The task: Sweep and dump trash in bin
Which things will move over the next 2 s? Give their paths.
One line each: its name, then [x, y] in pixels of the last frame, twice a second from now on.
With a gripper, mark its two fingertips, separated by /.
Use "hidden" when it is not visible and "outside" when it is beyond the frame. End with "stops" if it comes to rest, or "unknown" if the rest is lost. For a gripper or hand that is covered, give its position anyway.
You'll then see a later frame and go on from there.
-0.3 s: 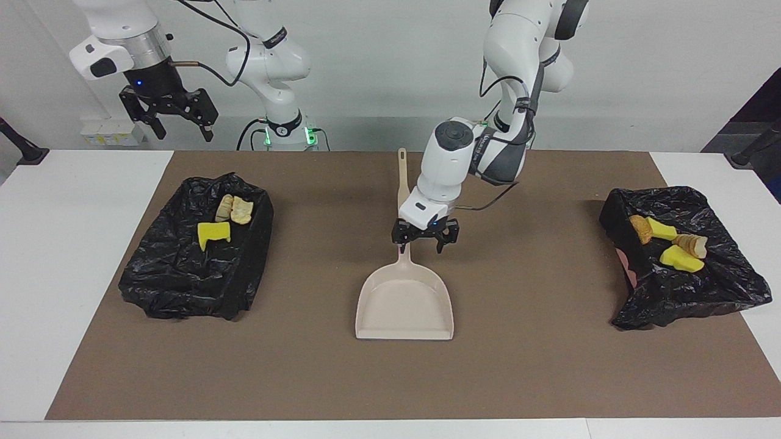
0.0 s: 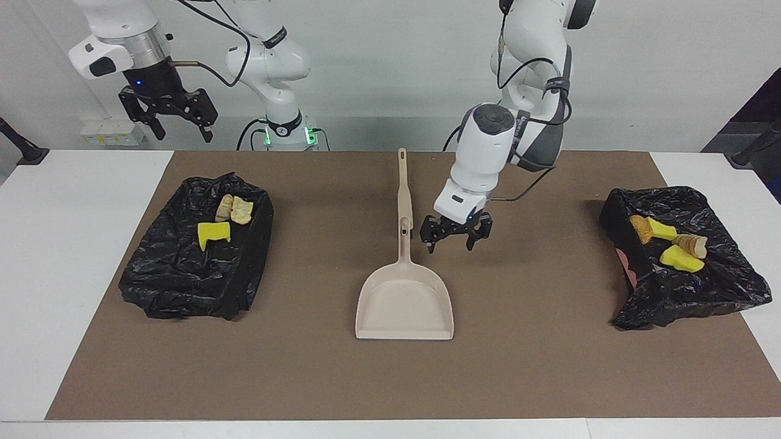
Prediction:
robot's left gripper: [437, 251]/[473, 249] [526, 244]/[563, 243] [594, 213]/[633, 215] [598, 177]/[639, 180] [599, 164]/[641, 168]

